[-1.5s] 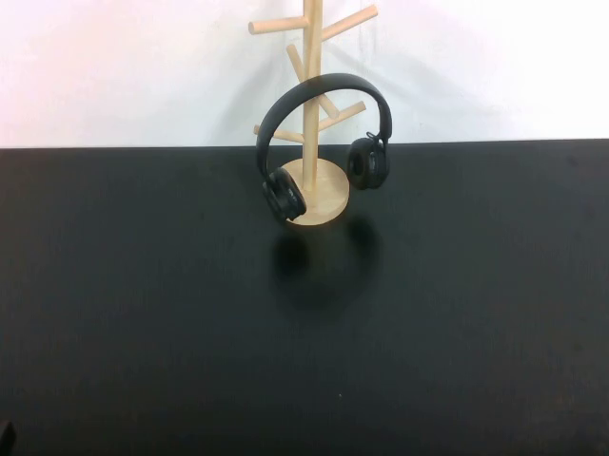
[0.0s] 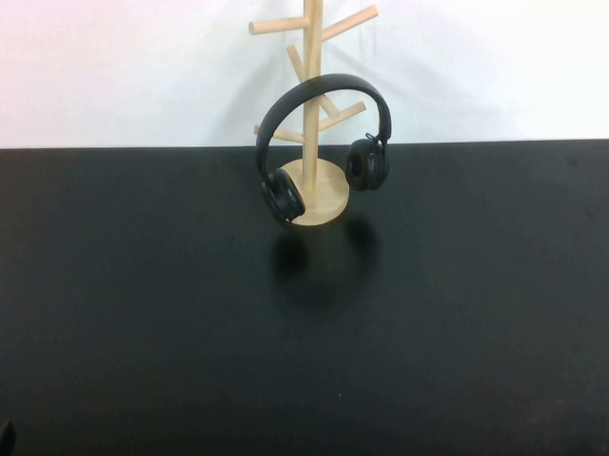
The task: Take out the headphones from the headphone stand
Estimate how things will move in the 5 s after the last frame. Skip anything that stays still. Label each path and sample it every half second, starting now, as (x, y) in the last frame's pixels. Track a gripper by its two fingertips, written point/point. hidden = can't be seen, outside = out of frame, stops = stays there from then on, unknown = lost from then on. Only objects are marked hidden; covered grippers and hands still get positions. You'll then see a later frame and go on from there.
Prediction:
black headphones: (324, 147) (324, 147) (326, 147) (326, 147) (325, 147) (326, 147) (327, 146) (325, 147) (329, 151) (338, 161) (353, 145)
robot's left gripper: outside outside (26, 358)/(26, 358) (111, 248)/(111, 248) (267, 155)/(269, 157) (273, 140)/(295, 175) (269, 108)/(293, 139) (261, 89)/(286, 118) (279, 104)/(290, 117) (283, 104)/(286, 107) (277, 77)/(281, 80)

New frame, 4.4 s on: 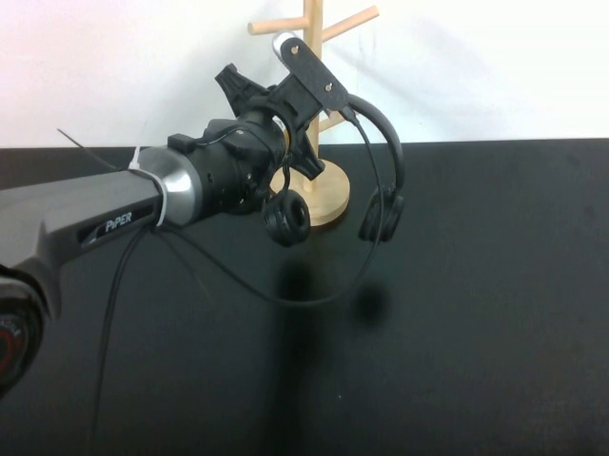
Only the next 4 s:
black headphones: (334, 169) (352, 129) (356, 258) (354, 338) stops
robot's left gripper: (284, 107)/(287, 110) (270, 60)/(273, 63) (298, 227)/(301, 230) (283, 291)/(286, 294) (285, 274)/(299, 284) (266, 253)/(275, 259) (130, 268)/(130, 268) (23, 307)/(23, 308) outside

